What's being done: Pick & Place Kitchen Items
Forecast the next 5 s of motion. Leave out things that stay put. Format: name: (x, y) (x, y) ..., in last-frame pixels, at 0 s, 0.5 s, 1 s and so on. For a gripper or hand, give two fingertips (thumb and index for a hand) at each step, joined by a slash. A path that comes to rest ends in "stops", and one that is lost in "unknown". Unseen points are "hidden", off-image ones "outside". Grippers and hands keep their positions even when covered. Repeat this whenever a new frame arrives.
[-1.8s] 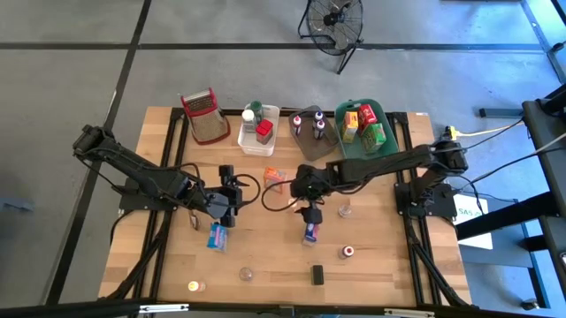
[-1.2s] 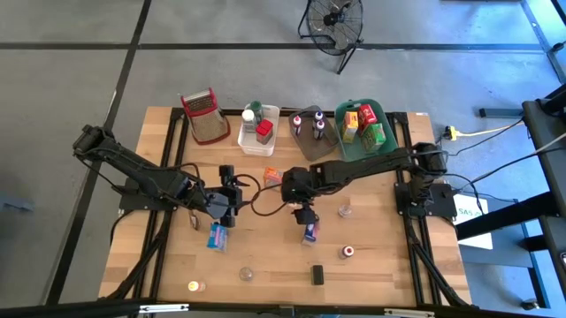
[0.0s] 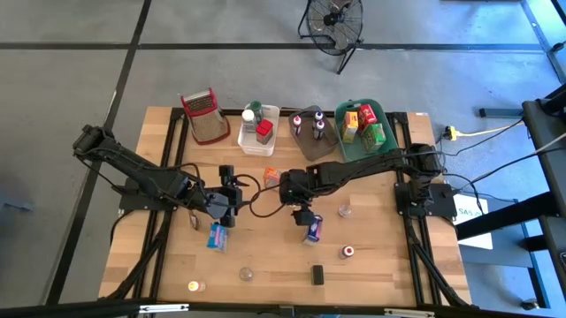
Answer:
robot's right gripper: (292, 214)/(289, 195) (292, 212)/(289, 197) (291, 207)/(290, 199) (291, 209)/(289, 200) (297, 204)/(295, 194) (311, 166)/(311, 155) (315, 138)/(316, 129) (319, 135)/(322, 128) (320, 135)/(323, 128) (321, 137)/(325, 129) (320, 140)/(328, 127)

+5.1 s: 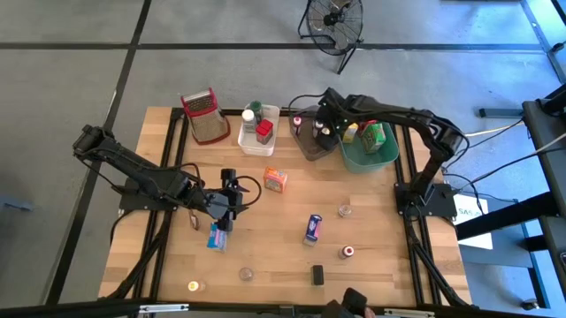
robot's right gripper: (321, 140)/(329, 127) (316, 139)/(323, 123) (286, 184)/(284, 163) (273, 179)/(277, 159) (272, 184)/(275, 165) (274, 185)/(276, 169) (277, 180)/(277, 173) (297, 165)/(299, 158) (346, 140)/(352, 135) (358, 141)/(364, 137) (357, 141)/(363, 137)

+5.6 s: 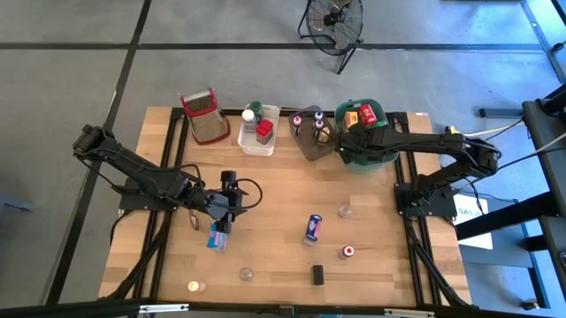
robot's left gripper: (248, 195)/(247, 210) (250, 196)/(248, 210) (250, 196)/(248, 210) (249, 196)/(248, 211) (242, 192)/(241, 207) (235, 191)/(236, 206) (233, 189)/(235, 203) (218, 205)/(217, 219) (217, 203)/(216, 217) (215, 199)/(213, 213) (215, 199)/(212, 213)
robot's right gripper: (361, 142)/(367, 139) (358, 141)/(366, 137) (354, 143)/(366, 135) (345, 137)/(357, 128) (308, 167)/(313, 151) (304, 177)/(306, 162) (302, 179)/(305, 163) (303, 190)/(306, 175) stops

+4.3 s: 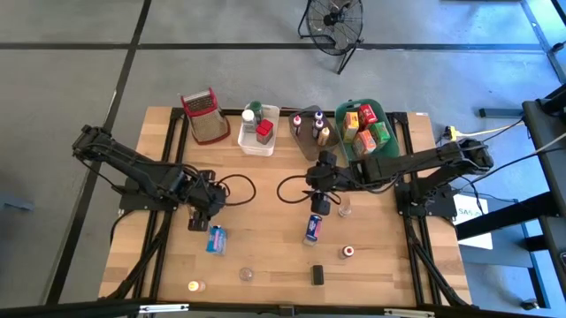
robot's left gripper: (215, 199)/(213, 213) (215, 199)/(213, 213) (216, 196)/(213, 210) (209, 188)/(208, 202) (214, 192)/(212, 206) (214, 191)/(213, 204) (219, 192)/(217, 206) stops

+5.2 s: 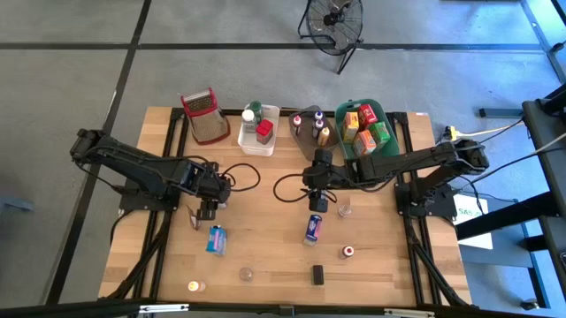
small dark bottle with white cap: (221, 204) (221, 204) (221, 204) (221, 204) (221, 204) (221, 204) (222, 204) (223, 203) (226, 202) (238, 181) (253, 155)
robot's left gripper: (219, 188)/(218, 202) (219, 190)/(218, 204) (221, 190)/(220, 203) (221, 189)/(221, 202) (221, 189)/(220, 203) (221, 193)/(220, 207) (224, 196)/(223, 208) (223, 195)/(222, 207) (225, 196)/(224, 203) (235, 172)/(234, 181) (246, 140)/(246, 148)
robot's right gripper: (301, 189)/(303, 174) (301, 189)/(303, 174) (301, 189)/(303, 174) (301, 189)/(303, 174) (301, 189)/(303, 174) (301, 189)/(303, 174) (301, 189)/(303, 174) (301, 189)/(303, 174) (301, 189)/(303, 174) (296, 191)/(297, 176) (291, 197)/(290, 181)

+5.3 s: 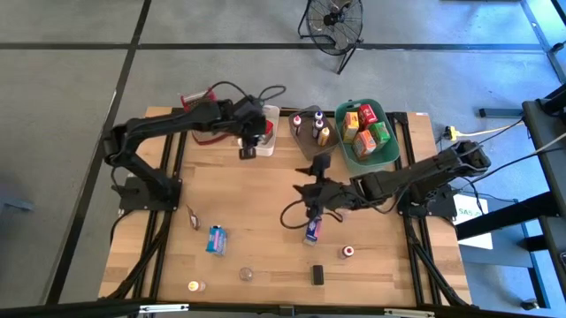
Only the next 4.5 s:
amber bottle with yellow cap: (324, 136) (324, 136) (324, 136) (319, 138) (314, 140) (311, 141) (308, 142) stops
small dark bottle with white cap: (262, 140) (294, 127) (302, 132) (297, 132) (292, 133) (290, 134) stops
gray tray: (313, 133) (313, 133) (313, 133) (309, 134) (304, 135) (302, 135) stops
small bottle with purple cap: (318, 118) (318, 118) (318, 118) (315, 120) (311, 122) stops
small gray bottle with dark-tipped cap: (317, 129) (317, 129) (317, 129) (313, 130) (309, 132) (306, 132) stops
hand on the left: outside outside (273, 315)/(277, 307) (268, 313)/(272, 303) (262, 310)/(266, 298) (260, 309)/(265, 296) (258, 308)/(264, 294) (257, 308)/(263, 294) (259, 313)/(262, 302) outside
robot's left gripper: (259, 132)/(260, 140) (291, 124)/(291, 132) (303, 126)/(303, 133) (301, 131)/(301, 138) (292, 129)/(292, 135) (289, 130)/(288, 137) (288, 130)/(287, 137) (288, 128)/(286, 137) (285, 120)/(283, 133) (271, 119)/(269, 134)
robot's right gripper: (294, 185)/(296, 170) (311, 179)/(319, 167) (324, 183)/(333, 173) (324, 183)/(334, 172) (324, 183)/(334, 172) (324, 183)/(334, 172) (324, 183)/(334, 172) stops

